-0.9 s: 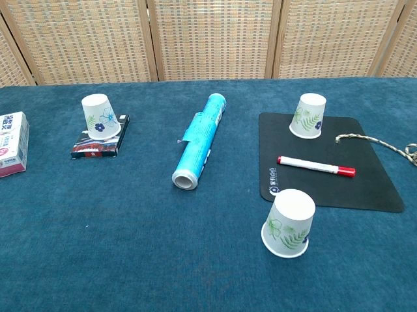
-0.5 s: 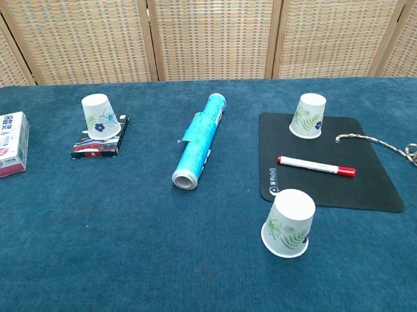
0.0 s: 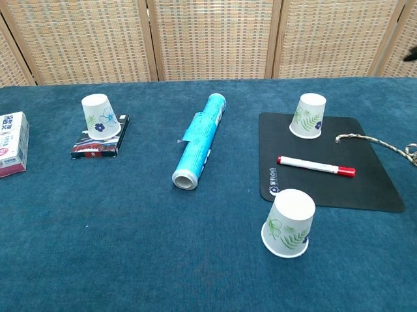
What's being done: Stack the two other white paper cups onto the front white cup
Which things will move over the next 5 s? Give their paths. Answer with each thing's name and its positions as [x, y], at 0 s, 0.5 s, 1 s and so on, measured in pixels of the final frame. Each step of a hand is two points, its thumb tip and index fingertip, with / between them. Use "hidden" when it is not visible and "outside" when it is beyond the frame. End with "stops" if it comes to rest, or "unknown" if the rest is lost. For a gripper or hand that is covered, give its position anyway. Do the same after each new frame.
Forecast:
white paper cup with green leaf print: [308, 116] [308, 116] [308, 116] [306, 113] [298, 113] [298, 148] [288, 175] [300, 181] [291, 209] [291, 213] [291, 215]
right robot hand: [416, 111]/[403, 60] [347, 112]/[313, 60] [319, 113]/[299, 82] [307, 110]/[293, 92] [303, 111]/[284, 94] [315, 148]/[274, 125] [304, 179]/[259, 157] [317, 186]/[270, 164] [351, 201]/[250, 135] [392, 144]/[336, 84] outside

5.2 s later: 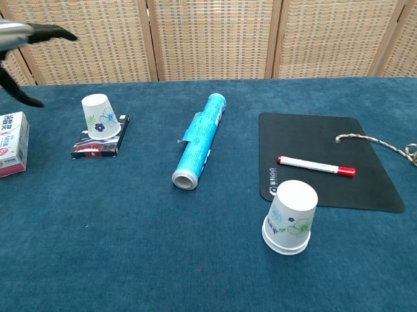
white paper cup with blue flower print: [100, 117] [100, 117] [100, 117] [106, 107] [182, 123] [252, 157] [283, 171] [293, 196] [292, 211] stops
left robot hand: [43, 106]/[76, 39] [79, 121]/[113, 73] [91, 122]/[109, 97] [98, 108]/[109, 85] [164, 125]/[190, 92] [235, 160]/[268, 127] [269, 176]/[305, 146] [253, 147]/[310, 91] [153, 92]/[207, 16] [43, 66]/[65, 0] outside

